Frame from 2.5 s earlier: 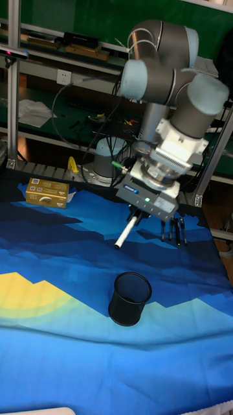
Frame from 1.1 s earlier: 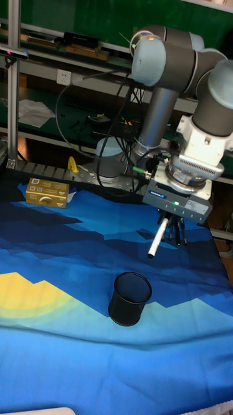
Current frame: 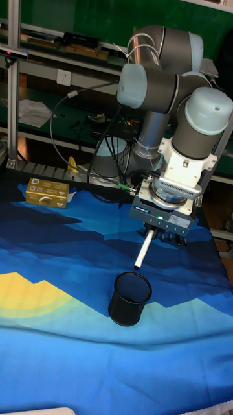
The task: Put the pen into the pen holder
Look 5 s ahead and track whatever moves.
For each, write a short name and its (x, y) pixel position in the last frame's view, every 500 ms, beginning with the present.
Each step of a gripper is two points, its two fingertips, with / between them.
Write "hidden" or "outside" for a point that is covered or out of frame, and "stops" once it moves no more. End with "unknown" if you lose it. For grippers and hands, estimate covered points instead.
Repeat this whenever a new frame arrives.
white marker pen with black cap: (145, 246) (144, 246) (143, 245) (139, 245) (135, 244) (135, 247) (138, 249) (143, 251) (148, 253) (147, 252) (143, 251)
robot gripper: (145, 236)/(153, 239) (143, 236)/(152, 239) (142, 236)/(151, 239) (139, 235)/(147, 239) (135, 235)/(144, 239) (136, 238)/(144, 242) (138, 240)/(147, 244) (143, 242)/(152, 246) (148, 243)/(157, 247) (147, 242)/(156, 246) (143, 241)/(152, 245)

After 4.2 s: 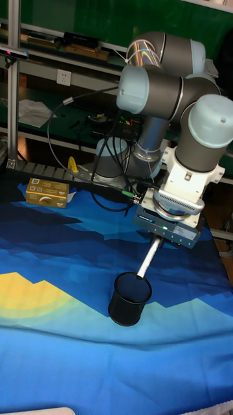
white marker pen with black cap: (150, 254) (145, 251) (143, 254) (143, 261) (143, 267) (141, 267) (139, 267) (137, 267) (132, 289) (131, 294) (131, 294)
robot gripper: (150, 244)/(159, 248) (145, 241)/(154, 245) (143, 244)/(152, 248) (143, 251)/(152, 255) (143, 256)/(152, 260) (141, 256)/(150, 260) (139, 257)/(148, 260) (137, 257)/(146, 260) (134, 255)/(153, 261) (134, 253)/(155, 259) (130, 249)/(151, 253)

